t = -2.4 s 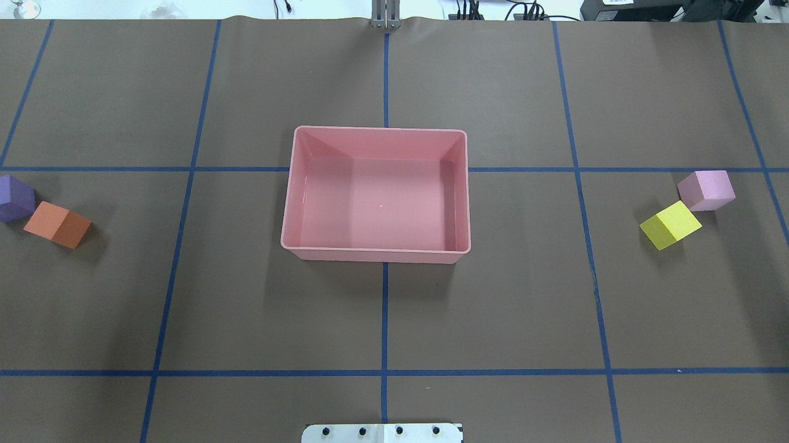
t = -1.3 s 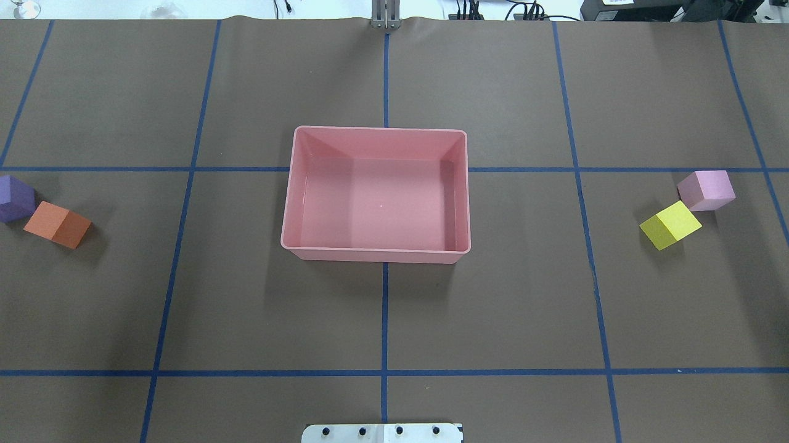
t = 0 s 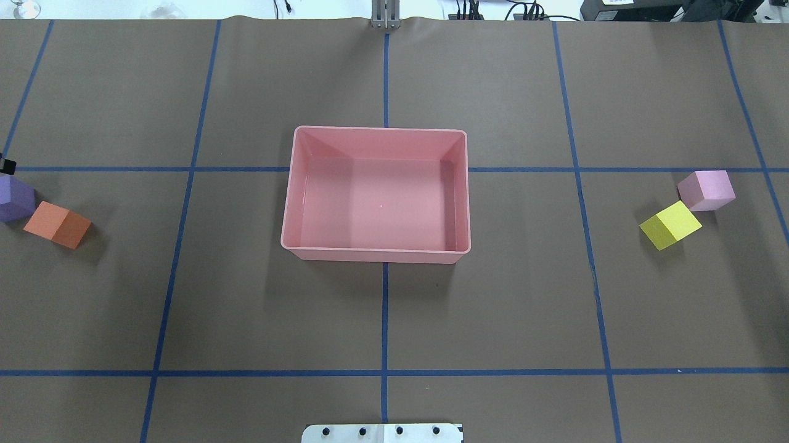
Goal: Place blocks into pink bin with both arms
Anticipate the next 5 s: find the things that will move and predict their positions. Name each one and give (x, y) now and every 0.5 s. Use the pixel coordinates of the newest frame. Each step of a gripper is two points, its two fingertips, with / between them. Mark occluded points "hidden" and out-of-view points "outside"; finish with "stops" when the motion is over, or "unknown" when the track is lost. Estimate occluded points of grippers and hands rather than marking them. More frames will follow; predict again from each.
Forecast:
orange block: (58, 225) (58, 225) (58, 225) (58, 225) (58, 225) (59, 230) (58, 183) (141, 127) (301, 179) (367, 201) (388, 220)
robot's left gripper: outside/(12, 169) (1, 181)/(46, 188) (20, 190)/(63, 198) (31, 199)/(74, 208) (42, 217)/(84, 226) (51, 225)/(78, 231) (41, 188)/(71, 189) (134, 128)/(168, 118) (299, 175)/(333, 163) (355, 203)/(387, 193) (372, 192)/(420, 177)
robot's right gripper: outside outside outside outside outside outside outside (734, 117)/(782, 119) (687, 142)/(731, 141) (654, 164)/(697, 158) (644, 180)/(685, 169)

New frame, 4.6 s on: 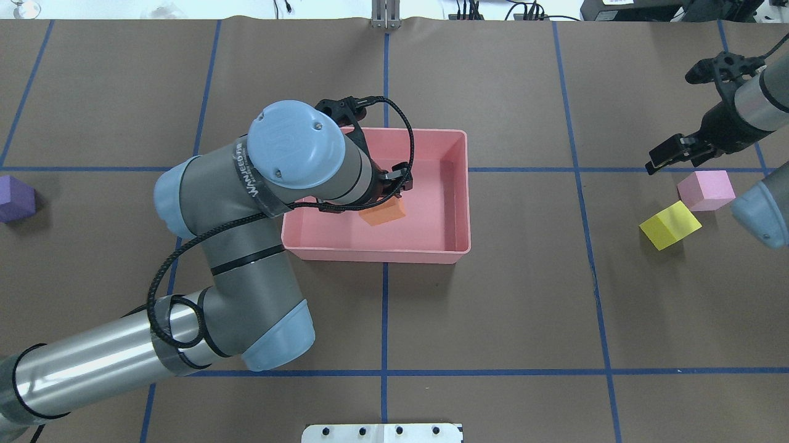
orange block: (381, 206) (390, 223) stops
yellow block: (671, 225) (671, 225) (671, 225) (671, 225) (669, 221) (666, 210) (664, 165) (582, 128) (476, 142) (412, 154) (374, 159)
robot's left gripper: (365, 201)/(398, 191) (373, 191)/(422, 175) (373, 191)/(421, 176) (373, 192)/(421, 177) (376, 194)/(424, 179) (373, 176)/(422, 161) (288, 135)/(338, 127) (121, 109)/(170, 115) outside/(35, 118) outside outside
robot's right gripper: (649, 170)/(691, 162) (647, 185)/(687, 173) (650, 207)/(687, 191) (655, 224)/(692, 208) (656, 237)/(691, 221) (654, 223)/(679, 213) (657, 174)/(682, 167) (565, 125)/(595, 130) (459, 143)/(492, 150) (392, 155)/(426, 160) (353, 150)/(386, 155)

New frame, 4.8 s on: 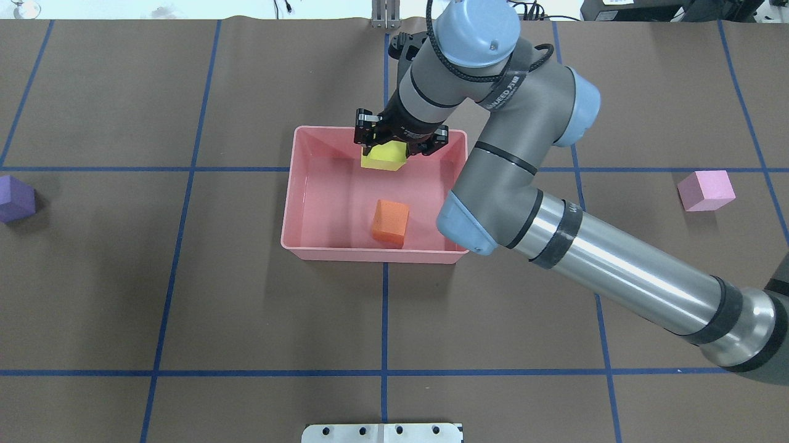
yellow block: (383, 151) (362, 169) (373, 175) (381, 177) stops
purple block: (12, 198) (12, 198) (12, 198) (12, 198) (12, 198) (12, 198) (26, 166) (41, 132) (95, 91) (236, 98) (308, 115)
robot's left gripper: outside outside outside/(6, 164) outside/(14, 181) outside/(20, 191) outside/(19, 194) outside/(21, 185) (10, 144)/(41, 138) (69, 84)/(105, 74) (213, 100)/(246, 83) (291, 117)/(322, 99)
robot's right gripper: (368, 151)/(401, 157) (340, 148)/(380, 156) (322, 139)/(373, 152) (329, 100)/(382, 118) (395, 51)/(449, 70) (518, 56)/(569, 63) (647, 67)/(696, 59) (710, 116)/(756, 101) (716, 149)/(758, 139) (699, 164)/(740, 158) (685, 177)/(724, 171)

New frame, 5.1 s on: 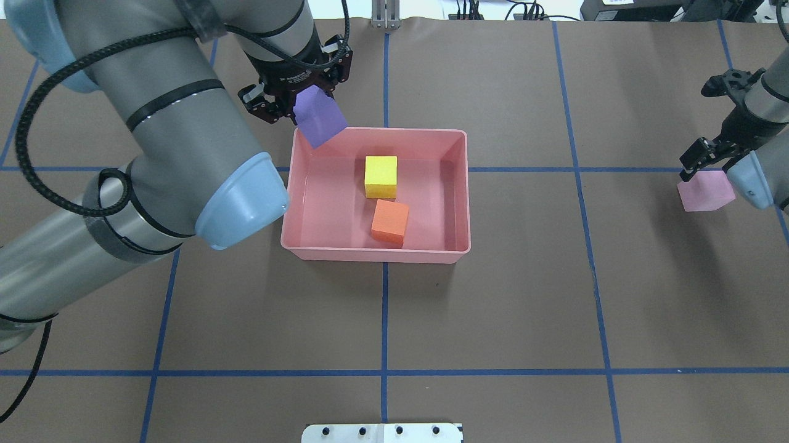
purple block: (318, 117) (333, 131) (348, 145) (362, 146) (377, 143) (395, 150) (417, 166) (433, 178) stops
pink block: (706, 191) (707, 192) (708, 194) (708, 195) (709, 195) (709, 191) (711, 182) (702, 165) (661, 127) (620, 89) (496, 113)
robot's left gripper: (297, 119)/(328, 101) (322, 138)/(352, 120) (328, 147)/(357, 130) (333, 150)/(362, 133) (349, 144)/(377, 127) (382, 146)/(408, 129) (387, 164)/(428, 139) (387, 154)/(433, 127) (323, 128)/(376, 111) (190, 105)/(248, 103) (113, 96)/(170, 101)
robot's right gripper: (685, 178)/(725, 172) (687, 183)/(726, 176) (692, 187)/(732, 180) (700, 195)/(740, 189) (700, 196)/(741, 190) (698, 195)/(739, 189) (701, 195)/(728, 190) (709, 166)/(735, 162) (707, 116)/(728, 118) (615, 82)/(638, 90) (482, 106)/(509, 114)

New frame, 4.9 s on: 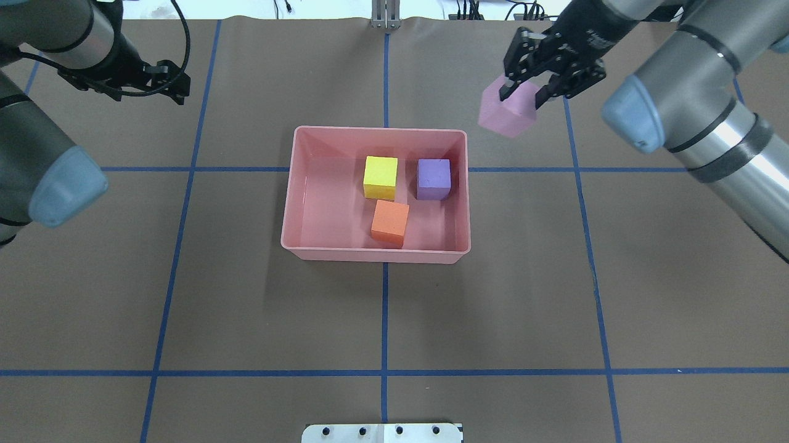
pink block: (508, 107) (424, 146) (361, 178) (347, 205) stops
robot's left gripper: (122, 96)/(180, 100) (69, 102)/(124, 113) (64, 108)/(117, 119) (16, 120)/(68, 130) outside/(30, 153) outside outside outside outside outside outside
robot's right gripper: (502, 99)/(529, 107) (390, 145)/(418, 151) (351, 169)/(379, 175) (331, 165)/(382, 179) (407, 155)/(460, 164) (581, 134)/(631, 125) (741, 143)/(784, 127) outside outside stops

